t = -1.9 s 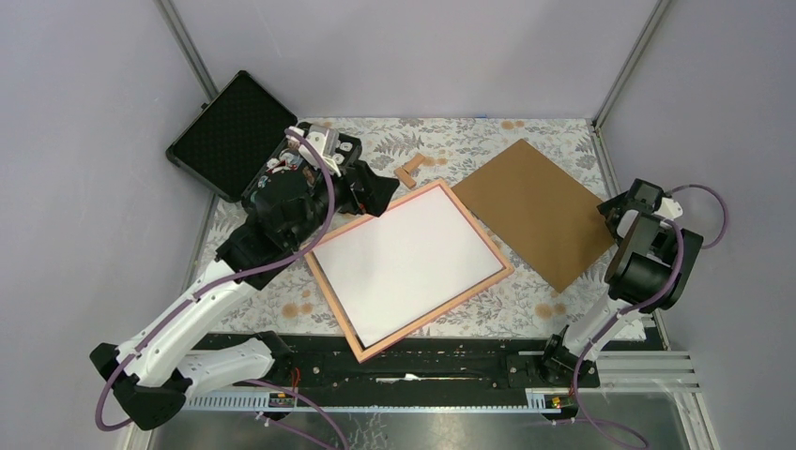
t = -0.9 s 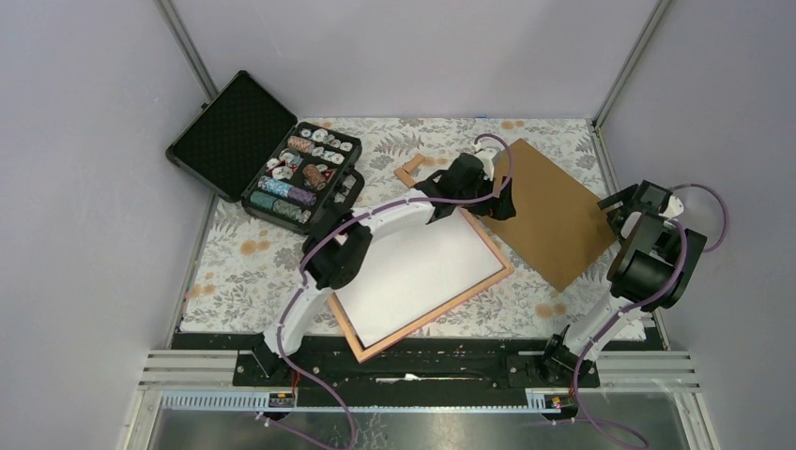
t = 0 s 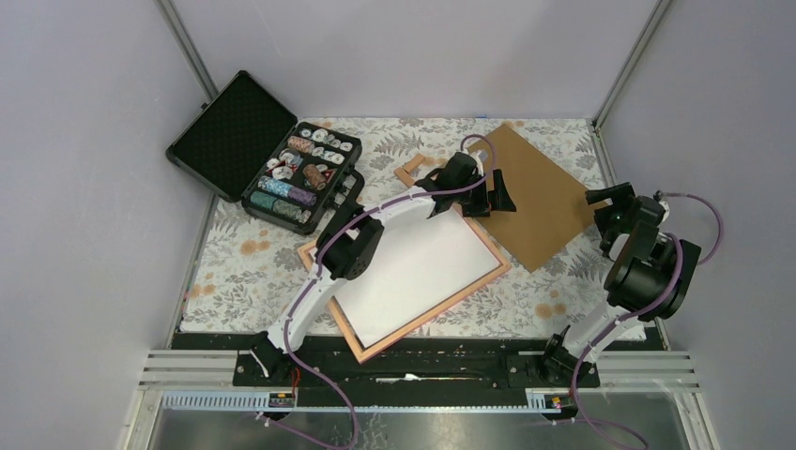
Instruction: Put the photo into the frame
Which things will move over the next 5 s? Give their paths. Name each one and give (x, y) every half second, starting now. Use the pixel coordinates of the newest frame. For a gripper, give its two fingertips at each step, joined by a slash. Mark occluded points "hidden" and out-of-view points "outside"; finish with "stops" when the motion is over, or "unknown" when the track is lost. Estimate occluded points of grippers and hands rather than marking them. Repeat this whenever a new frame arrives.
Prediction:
brown backing board: (521, 195) (513, 183) (508, 167) (493, 163) (479, 162) (470, 167) (461, 171) (455, 180) (449, 190) (443, 195) (431, 188)
robot's left gripper: (490, 214)/(514, 208) (493, 214)/(515, 207) (492, 223)/(513, 215) (489, 228)/(510, 220) (484, 233)/(505, 226) (475, 214)/(496, 213) (392, 205)/(415, 214) (385, 192)/(405, 169) (422, 194)/(426, 159) (429, 193)/(430, 188) (428, 204)/(428, 204)
robot's right gripper: (588, 191)/(598, 216) (593, 178)/(595, 197) (576, 173)/(580, 184) (543, 188)/(551, 190) (534, 185)/(535, 185) (531, 178)/(531, 178) (509, 178)/(509, 178) (491, 207)/(491, 207) (484, 211)/(484, 211) (480, 212)/(480, 212) (473, 243)/(489, 202)

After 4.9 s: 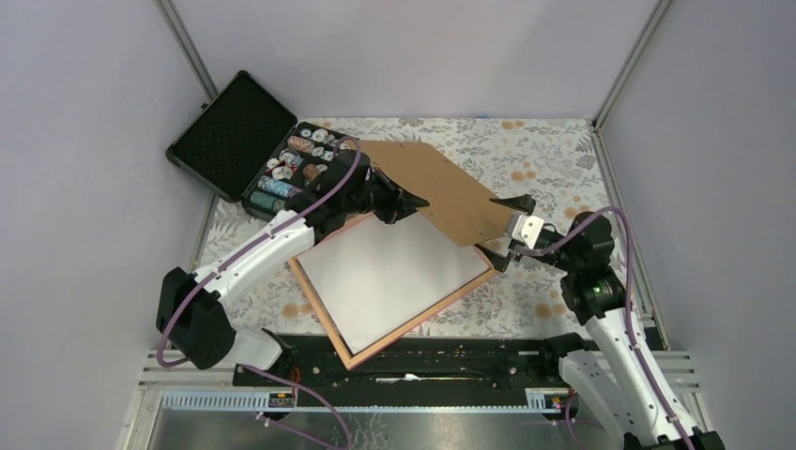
brown backing board: (430, 189) (436, 184) (449, 218) (453, 228) (457, 238) (455, 247) (424, 255) (394, 265) (388, 256) stops
robot's left gripper: (427, 203)/(427, 203) (414, 209)/(414, 209) (407, 242)/(407, 242) (409, 249)/(409, 249) (409, 252)/(409, 252) (391, 251)/(403, 248) (334, 188)/(369, 186) (373, 167)/(410, 171) (355, 162)/(394, 168) stops
robot's right gripper: (472, 240)/(488, 200) (479, 227)/(502, 187) (517, 169)/(543, 180) (531, 150)/(523, 167) (517, 166)/(516, 170) (513, 184)/(513, 184) (506, 202)/(506, 202) (462, 234)/(462, 234) (462, 236)/(462, 236) (464, 238)/(464, 238) (462, 242)/(462, 242)

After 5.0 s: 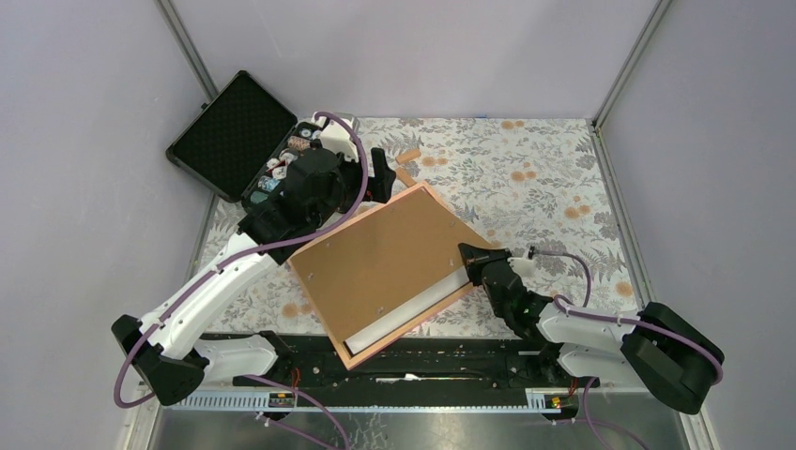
brown backing board: (389, 259) (389, 261) (389, 260) (389, 260) (389, 263) (390, 265) (391, 268) (391, 269) (391, 269) (387, 267) (420, 260)
wooden picture frame: (392, 272) (392, 272) (391, 270) (391, 269) (391, 269) (391, 269) (391, 269) (391, 269) (391, 269) (387, 267) (420, 260)
robot's right gripper: (462, 244)/(462, 244) (465, 246)/(465, 246) (461, 245)/(461, 245) (458, 243)/(459, 248) (448, 236)/(460, 262) (449, 241)/(465, 270) (453, 242)/(471, 271) (452, 242)/(479, 263) (462, 268)/(478, 281) (469, 273)/(474, 278) (504, 242)/(509, 244)

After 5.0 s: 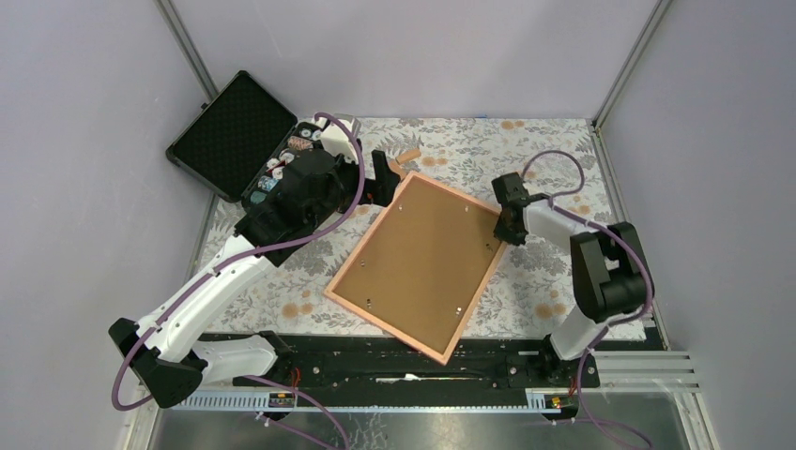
brown backing board: (423, 260) (448, 251) (448, 251) (448, 251) (448, 251) (448, 251) (446, 250) (442, 247) stops
wooden picture frame: (423, 260) (448, 251) (448, 251) (448, 251) (448, 251) (448, 251) (446, 250) (442, 247) stops
robot's left gripper: (361, 168)/(399, 176) (366, 170)/(403, 179) (368, 171)/(405, 180) (370, 173)/(406, 182) (374, 175)/(409, 184) stops
robot's right gripper: (505, 239)/(510, 241) (515, 206)/(520, 206) (498, 201)/(526, 203) (497, 216)/(519, 217) (502, 218)/(517, 219) (502, 217)/(517, 219) (506, 216)/(516, 219) (508, 215)/(515, 220) (488, 220)/(514, 228) (476, 271)/(500, 273) (481, 279)/(504, 283)

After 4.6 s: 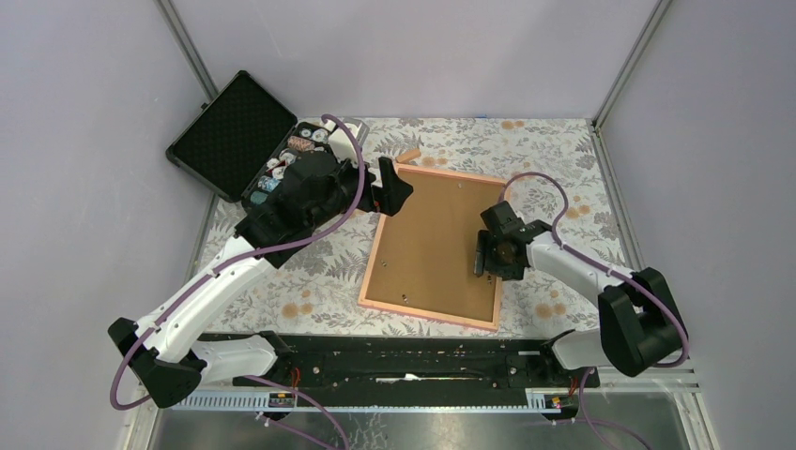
brown backing board: (438, 245) (438, 245) (438, 245) (438, 245) (438, 245) (438, 245) (438, 245) (438, 245) (438, 245) (450, 243) (484, 235)
wooden picture frame: (438, 245) (438, 245) (438, 245) (438, 245) (438, 245) (438, 245) (438, 245) (438, 245) (438, 245) (450, 243) (484, 235)
robot's left gripper: (377, 177)/(412, 187) (378, 177)/(413, 187) (378, 177)/(413, 187) (379, 178)/(414, 188) (380, 178)/(415, 189) (380, 178)/(415, 189) (380, 183)/(416, 191) (355, 240)/(390, 241) (352, 267)/(378, 262) (373, 278)/(394, 276) (434, 298)/(455, 298)
robot's right gripper: (479, 274)/(503, 278) (484, 278)/(504, 283) (486, 277)/(502, 281) (490, 278)/(501, 280) (494, 278)/(501, 282) (495, 277)/(502, 282) (472, 270)/(503, 277) (473, 271)/(502, 277) (480, 272)/(510, 278) (486, 268)/(515, 276) (486, 239)/(517, 242)

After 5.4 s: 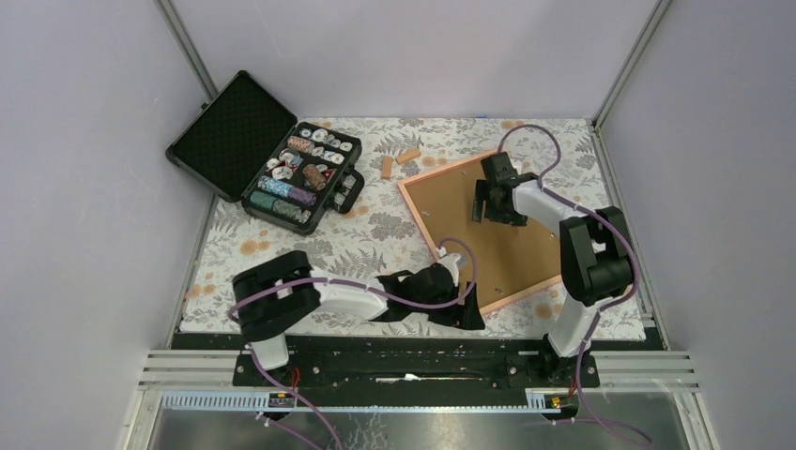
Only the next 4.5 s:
brown backing board: (490, 232) (490, 232) (490, 232) (478, 232) (462, 241) (450, 244) stops
wooden picture frame: (490, 232) (490, 232) (490, 232) (478, 232) (462, 241) (450, 244) stops
robot's left gripper: (459, 319)/(484, 323) (421, 276)/(451, 281) (413, 275)/(444, 281) (406, 269)/(438, 274) (387, 239)/(419, 238) (368, 253)/(399, 250) (352, 256)/(381, 247) (355, 257)/(379, 251) stops
robot's right gripper: (483, 220)/(513, 223) (541, 254)/(563, 277) (542, 281)/(551, 294) (545, 278)/(545, 278) (540, 260)/(540, 260) (530, 236)/(531, 236) (517, 227)/(549, 237) (503, 252)/(532, 269) (509, 257)/(537, 275) (514, 267)/(539, 282)

